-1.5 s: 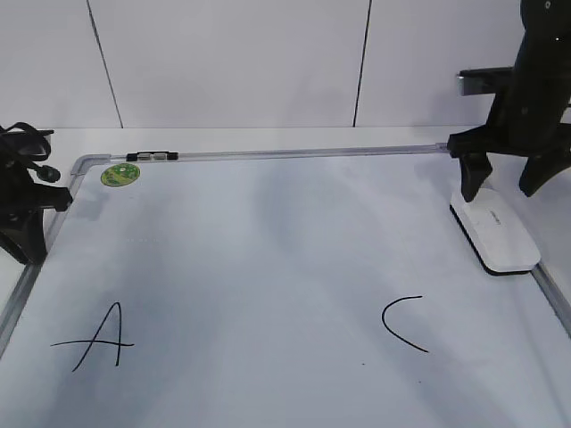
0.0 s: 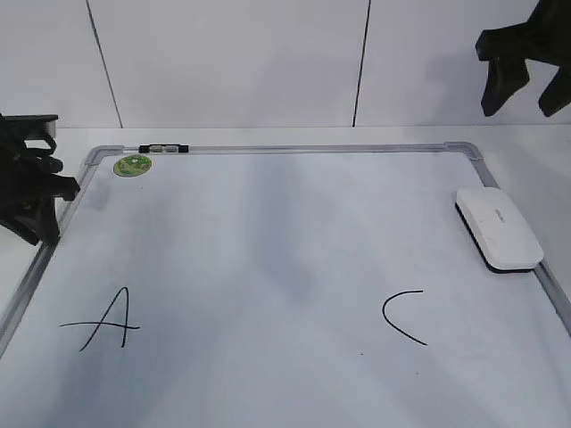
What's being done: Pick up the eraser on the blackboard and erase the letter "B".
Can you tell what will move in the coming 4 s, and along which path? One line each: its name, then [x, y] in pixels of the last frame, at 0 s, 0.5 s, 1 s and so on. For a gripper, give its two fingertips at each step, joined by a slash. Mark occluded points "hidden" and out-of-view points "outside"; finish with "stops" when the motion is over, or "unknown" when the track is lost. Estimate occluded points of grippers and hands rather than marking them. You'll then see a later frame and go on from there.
robot's left gripper: [101, 208]/[112, 208] [74, 188]/[91, 189] [45, 171]/[65, 173] outside/[20, 107] outside outside outside outside outside
robot's right gripper: [486, 109]/[539, 108] [492, 79]/[547, 82] outside outside outside outside outside outside outside

